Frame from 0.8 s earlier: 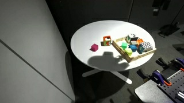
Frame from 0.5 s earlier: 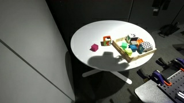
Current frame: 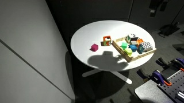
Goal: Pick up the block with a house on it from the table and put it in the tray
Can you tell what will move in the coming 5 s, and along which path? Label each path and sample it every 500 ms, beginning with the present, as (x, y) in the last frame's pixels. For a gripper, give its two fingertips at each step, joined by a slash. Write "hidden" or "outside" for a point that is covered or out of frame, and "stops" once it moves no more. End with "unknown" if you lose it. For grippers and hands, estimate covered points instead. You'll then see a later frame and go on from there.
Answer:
robot gripper: (152, 17)/(162, 11) (138, 18)/(148, 14) (125, 19)/(135, 16) (120, 21)/(130, 17) (117, 23)/(127, 19) (113, 24)/(123, 20) (112, 28)/(121, 25) (110, 32)/(119, 29) (107, 35)/(116, 32) (104, 37)/(112, 35) (103, 39)/(111, 37)

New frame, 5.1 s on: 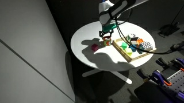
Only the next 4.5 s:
orange and green picture block: (107, 41) (107, 41) (108, 40) (110, 37) (112, 35) (117, 34) (122, 34) (123, 36) (120, 39) (120, 39)
robot gripper: (103, 39)/(111, 37) (103, 39)/(110, 37) (105, 37)/(111, 36) (107, 34)/(112, 33) (110, 32)/(113, 31) (114, 31)/(117, 30) (119, 31)/(124, 30) (122, 30)/(129, 27) (122, 29)/(131, 24) (123, 29)/(132, 23)

